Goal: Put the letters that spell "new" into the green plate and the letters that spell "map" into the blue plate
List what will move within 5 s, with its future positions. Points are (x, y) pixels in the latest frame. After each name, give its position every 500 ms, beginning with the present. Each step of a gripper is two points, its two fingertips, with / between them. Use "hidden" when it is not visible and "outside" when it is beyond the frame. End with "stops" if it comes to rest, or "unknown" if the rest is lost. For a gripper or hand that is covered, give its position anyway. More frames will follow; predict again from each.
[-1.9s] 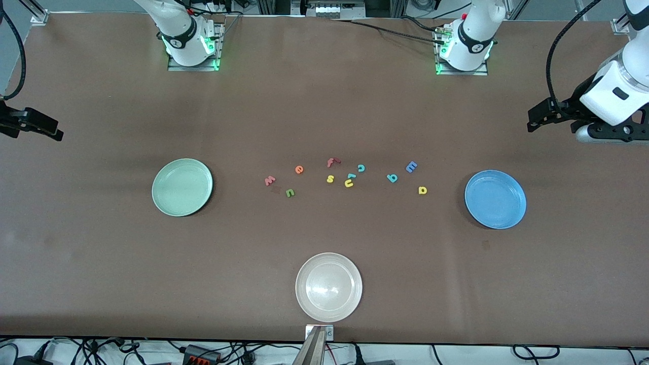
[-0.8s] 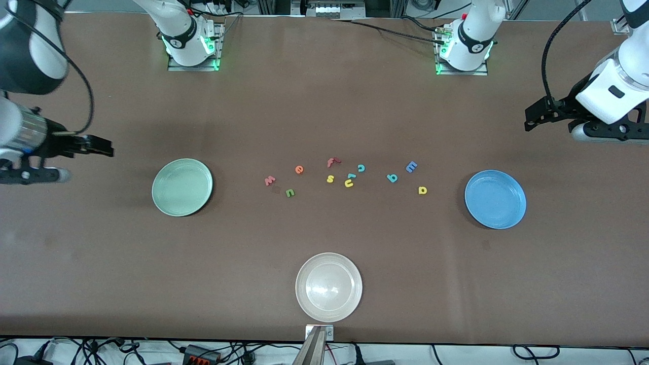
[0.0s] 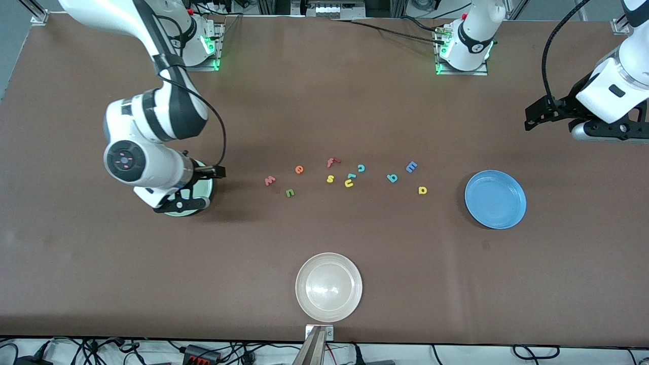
robot's right gripper: (192, 179)/(221, 176) (227, 172)/(254, 180) (247, 173)/(267, 188) (261, 174)/(275, 188) (266, 172)/(278, 184) (266, 174)/(275, 183) (266, 175)/(275, 184) (267, 177)/(275, 185) (268, 179)/(275, 186) stops

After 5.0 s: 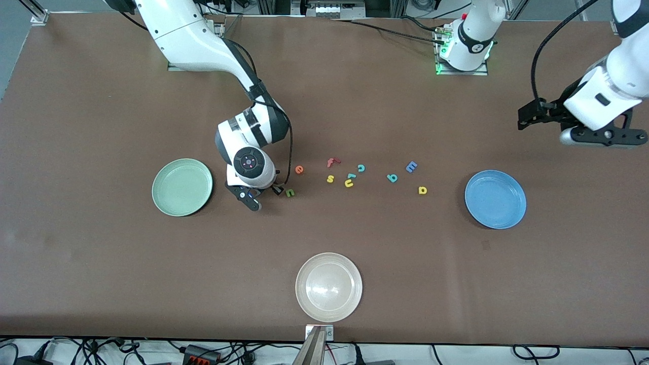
red letter w: hidden hidden (270, 180) hidden hidden hidden hidden hidden hidden hidden (190, 187)
yellow letter a: (422, 190) (422, 190) (422, 190) hidden hidden hidden hidden hidden hidden (493, 205) (493, 205)
robot's left gripper: (519, 127)/(559, 129) (479, 144)/(513, 148) (440, 177)/(470, 183) (421, 189)/(449, 195) (416, 189)/(434, 192) (420, 189)/(429, 190) (440, 188)/(449, 189) (487, 193)/(497, 195) (454, 186)/(477, 194) (407, 176)/(435, 176) (373, 177)/(397, 168)
robot's right gripper: (270, 181)/(273, 184) (266, 183)/(268, 184) (263, 181)/(266, 183) (267, 181)/(272, 185) (265, 177)/(276, 189) (268, 178)/(277, 188) (268, 180)/(274, 186) (242, 180)/(249, 185) (186, 183)/(194, 187) (184, 185)/(193, 188) (174, 192)/(199, 201)

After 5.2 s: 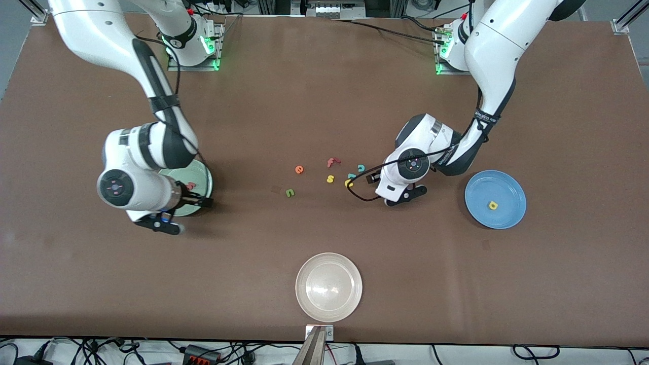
robot's left gripper: (374, 177)/(398, 168) (385, 179)/(401, 172) (388, 180)/(399, 175) (389, 179)/(396, 176) (411, 180)/(418, 179) (465, 187)/(473, 188) (470, 189)/(483, 191) (437, 179)/(464, 185) (402, 159)/(425, 172) (401, 156)/(419, 168) (408, 161)/(417, 167)
robot's right gripper: (184, 195)/(210, 202) (244, 197)/(267, 199) (265, 197)/(281, 194) (279, 199)/(294, 193) (285, 196)/(299, 190) (286, 196)/(296, 192) (279, 200)/(285, 197) (208, 198)/(216, 197) (171, 192)/(179, 192) (172, 190)/(180, 190) (167, 195)/(187, 194)

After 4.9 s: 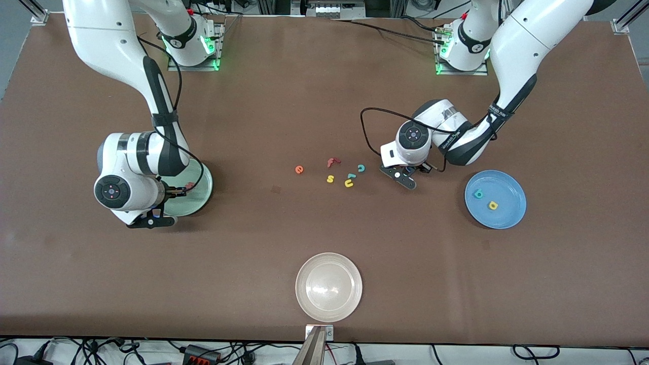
robot's left gripper: (407, 161)/(416, 166) (411, 165)/(415, 167) (427, 175)/(429, 176) (479, 180)/(482, 181) (481, 180)/(493, 185) (474, 186)/(502, 197) (493, 174)/(529, 186) (520, 158)/(562, 168) (522, 151)/(563, 160) (518, 152)/(557, 154) (528, 139)/(568, 140)
robot's right gripper: (167, 194)/(185, 193) (217, 188)/(245, 185) (264, 178)/(290, 177) (288, 168)/(306, 165) (292, 170)/(307, 165) (294, 170)/(305, 167) (293, 172)/(301, 170) (250, 186)/(258, 186) (189, 183)/(198, 183) (190, 175)/(198, 174) (196, 176)/(209, 175)

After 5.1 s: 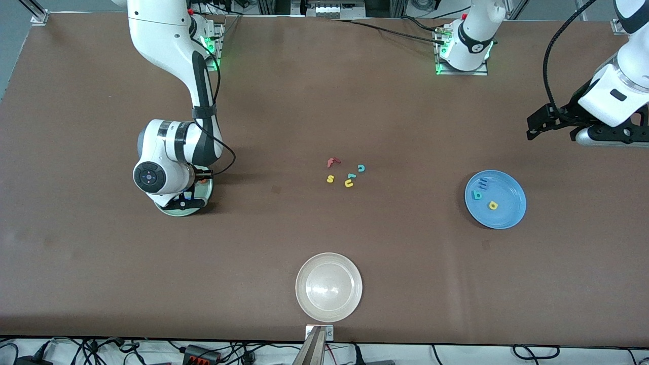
robot's right gripper: (194, 177)/(210, 175) (170, 181)/(199, 180) (153, 182)/(184, 181) (142, 187)/(173, 187) (80, 177)/(115, 179) (4, 160)/(45, 162) (20, 148)/(59, 150) (27, 131)/(65, 133) (35, 122)/(73, 124) stops

